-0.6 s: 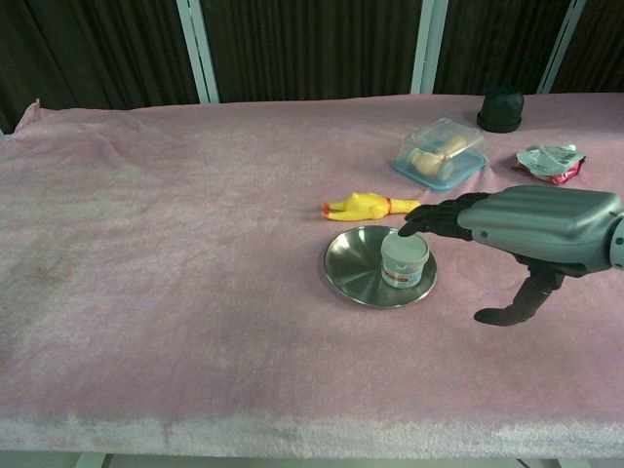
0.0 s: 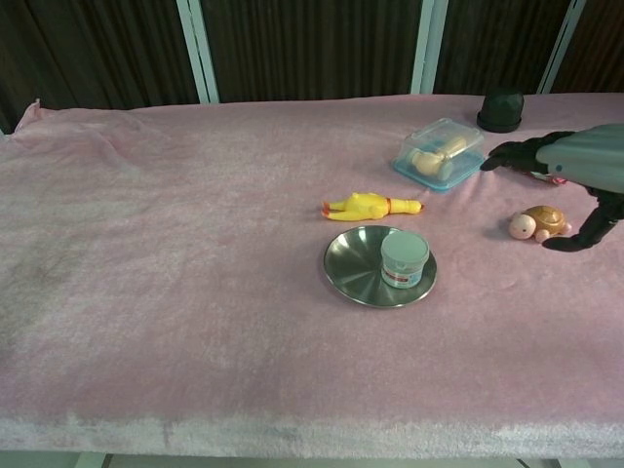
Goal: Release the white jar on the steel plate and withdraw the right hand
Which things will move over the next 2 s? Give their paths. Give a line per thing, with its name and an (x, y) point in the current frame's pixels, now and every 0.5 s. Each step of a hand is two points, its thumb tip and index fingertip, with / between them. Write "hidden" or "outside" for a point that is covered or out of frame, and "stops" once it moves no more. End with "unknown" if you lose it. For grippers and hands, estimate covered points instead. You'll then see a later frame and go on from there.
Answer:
right robot hand: (543, 244)/(482, 169) (572, 226)/(531, 174) (558, 233)/(539, 211) (551, 228)/(545, 213) (557, 223)/(514, 174)

